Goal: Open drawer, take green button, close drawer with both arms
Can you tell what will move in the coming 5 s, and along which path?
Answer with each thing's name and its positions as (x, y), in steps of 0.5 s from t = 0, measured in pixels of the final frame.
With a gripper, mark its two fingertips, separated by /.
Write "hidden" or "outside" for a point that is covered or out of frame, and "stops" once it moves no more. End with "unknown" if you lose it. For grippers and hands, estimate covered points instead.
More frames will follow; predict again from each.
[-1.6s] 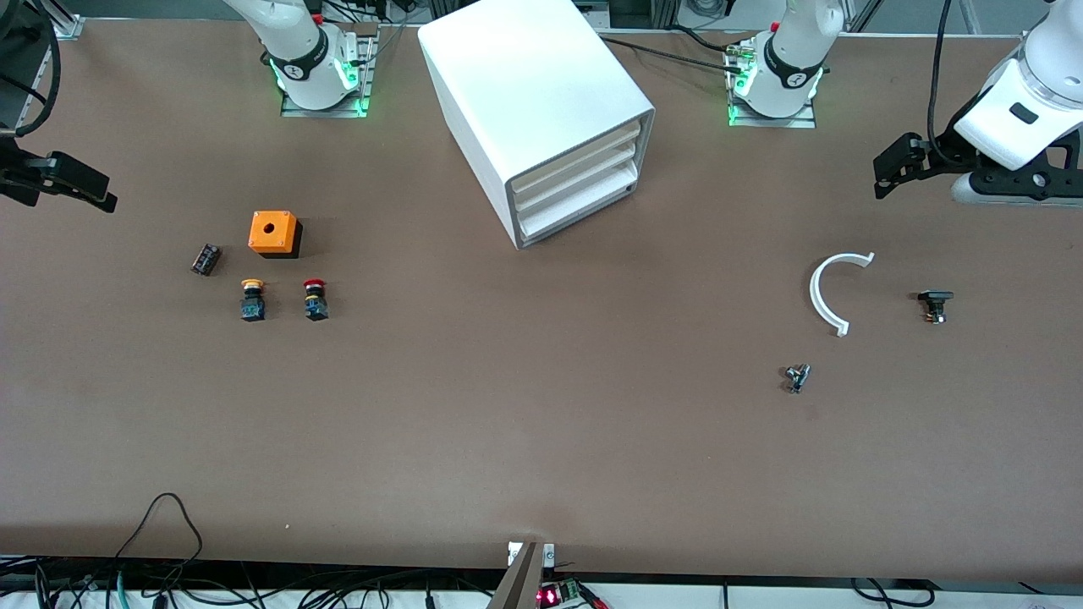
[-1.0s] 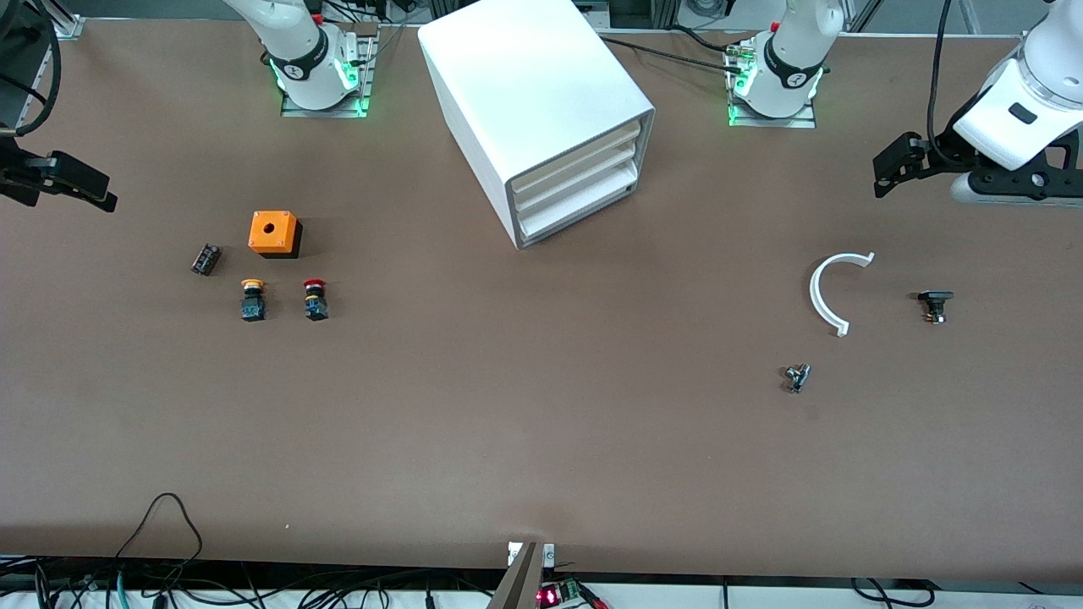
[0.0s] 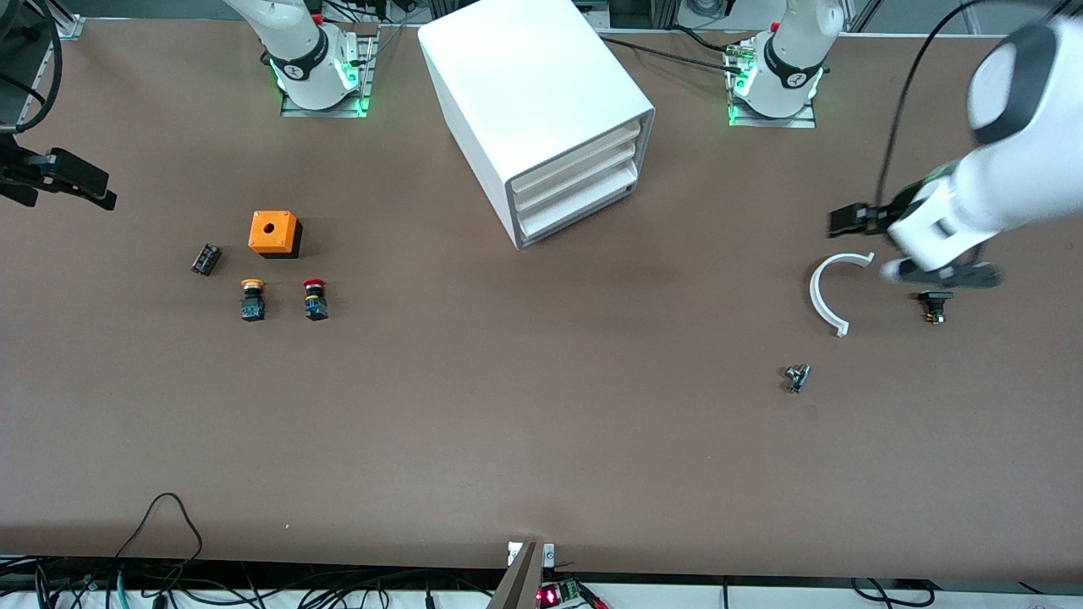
white bottom drawer: (552, 173) (552, 173) (552, 173) (552, 173) (569, 191) (587, 209) (591, 216) stops
robot's left gripper: (833, 230)/(891, 235) (695, 227)/(732, 235) (625, 205)/(649, 213) (591, 184)/(614, 193) (585, 177)/(595, 181) (624, 227)/(628, 229) (646, 258)/(662, 264) (741, 280)/(768, 294) (891, 227)/(943, 244) (916, 194)/(983, 196) (915, 195)/(986, 196)
robot's right gripper: (38, 200)/(111, 204) (37, 200)/(110, 203) (38, 200)/(110, 204) (37, 201)/(110, 205) (37, 203)/(110, 207) (42, 205)/(114, 209) (56, 213)/(127, 215) (164, 229)/(231, 220) (314, 258)/(370, 236) (496, 257)/(534, 220) (564, 263)/(579, 216)

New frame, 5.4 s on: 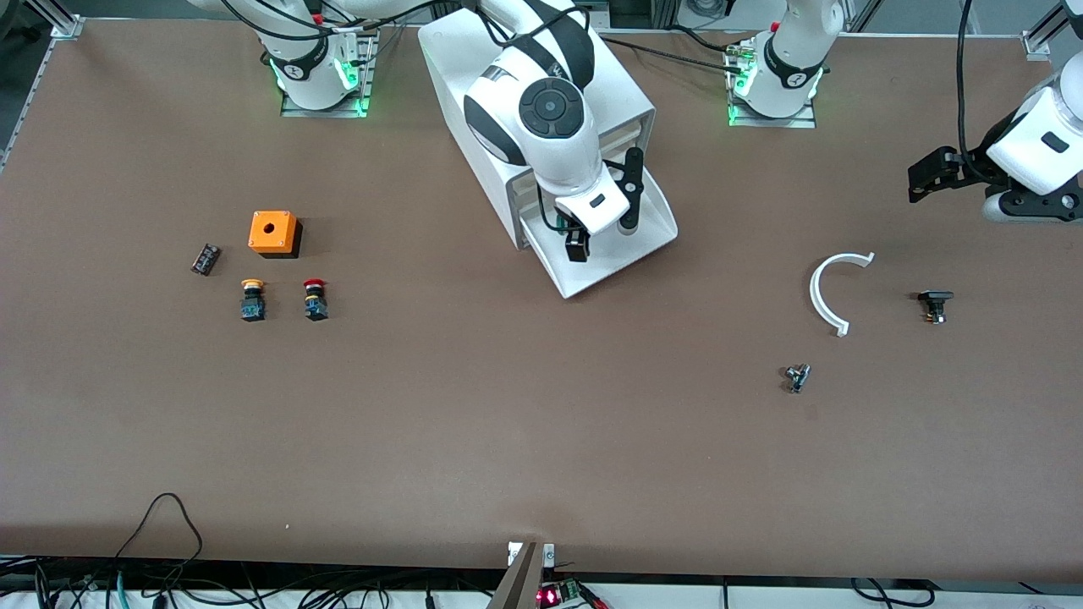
robot's left gripper: (914, 196)/(985, 197) (916, 199)/(986, 201) (917, 204)/(987, 206) (917, 204)/(987, 206) (917, 205)/(988, 206) (918, 205)/(989, 206) (919, 206)/(989, 207) (917, 209)/(987, 210) (918, 212)/(987, 213) (911, 240)/(979, 239) (786, 302)/(838, 292)
robot's right gripper: (583, 253)/(588, 205) (583, 256)/(584, 210) (580, 258)/(581, 212) (580, 256)/(580, 212) (583, 253)/(582, 209) (582, 248)/(582, 215) (586, 242)/(586, 223) (591, 243)/(590, 223) (601, 254)/(601, 233) (524, 293)/(533, 271) (409, 323)/(428, 307)

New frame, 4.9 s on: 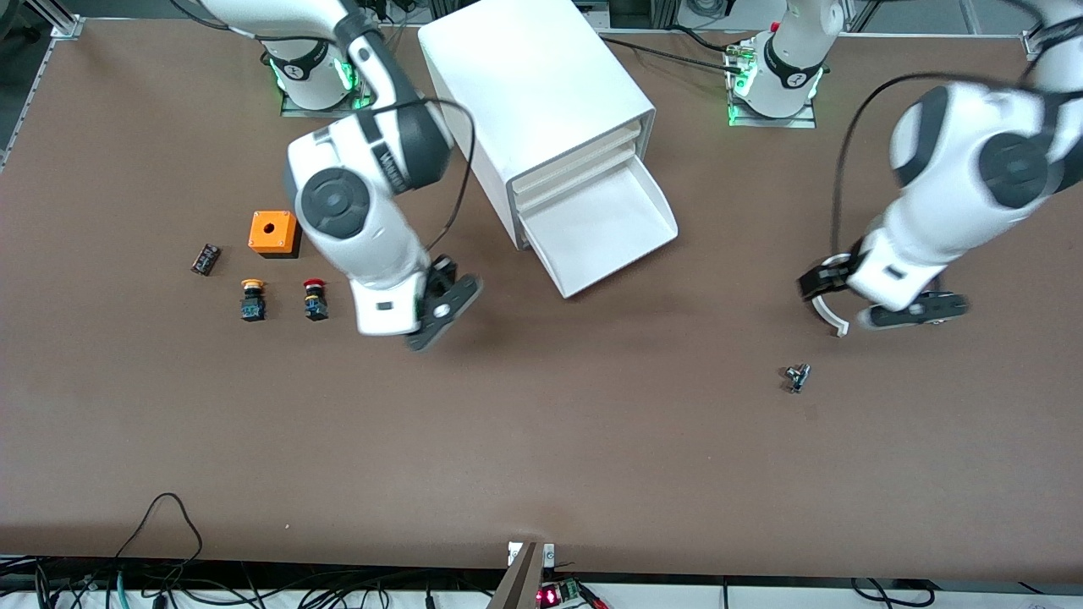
white bottom drawer: (592, 218) (592, 218) (590, 215) (572, 195) (554, 175) stops
robot's left gripper: (802, 297)/(856, 288) (710, 317)/(751, 298) (639, 302)/(675, 282) (605, 260)/(643, 246) (584, 220)/(624, 211) (587, 219)/(628, 210) (672, 278)/(716, 261) (792, 205)/(859, 194) (890, 182)/(959, 174) (885, 189)/(953, 182) (882, 193)/(950, 186)
robot's right gripper: (420, 323)/(438, 306) (375, 320)/(396, 310) (365, 313)/(386, 309) (359, 310)/(379, 308) (345, 307)/(386, 306) (311, 283)/(366, 282) (200, 267)/(261, 272) (95, 253)/(159, 260) (50, 247)/(118, 253) (44, 222)/(113, 226) (41, 212)/(110, 217)

